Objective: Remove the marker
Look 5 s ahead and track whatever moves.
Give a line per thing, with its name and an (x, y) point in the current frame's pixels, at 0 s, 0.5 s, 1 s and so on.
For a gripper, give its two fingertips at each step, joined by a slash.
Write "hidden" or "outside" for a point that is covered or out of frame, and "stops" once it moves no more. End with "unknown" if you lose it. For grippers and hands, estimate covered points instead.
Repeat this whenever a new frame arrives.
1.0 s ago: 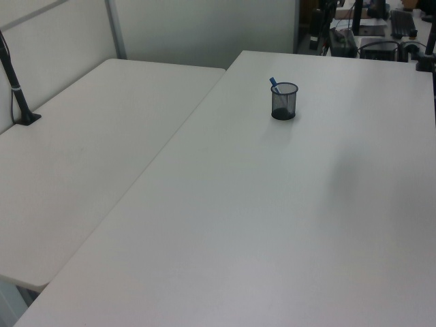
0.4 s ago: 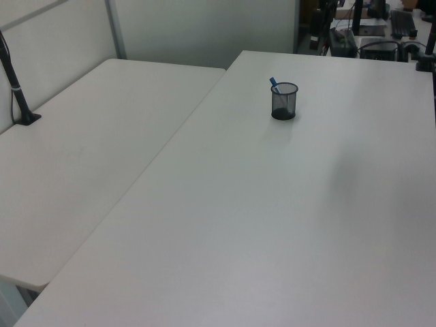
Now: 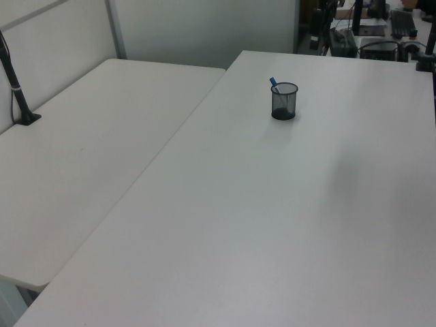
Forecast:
blue and white marker: (281, 96) (281, 96) (281, 96) (281, 96) (281, 96) (279, 94) (287, 56) (328, 72) (329, 114) (329, 137) (330, 137)
gripper: (324, 36)/(314, 48) (328, 31)/(325, 44) (314, 38)/(307, 52) (289, 62)/(276, 74) (279, 77)/(266, 87) (270, 80)/(267, 82) (278, 39)/(274, 41) (311, 57)/(308, 60) (310, 116)/(308, 118) (309, 135)/(308, 137) (311, 115)/(303, 125)

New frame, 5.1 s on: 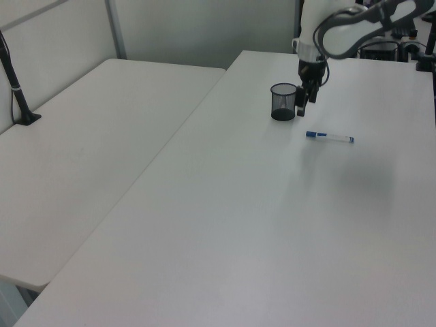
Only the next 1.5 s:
gripper: (311, 104)/(301, 117) (335, 47)/(322, 59) (337, 39)/(324, 50) (329, 38)/(316, 50)

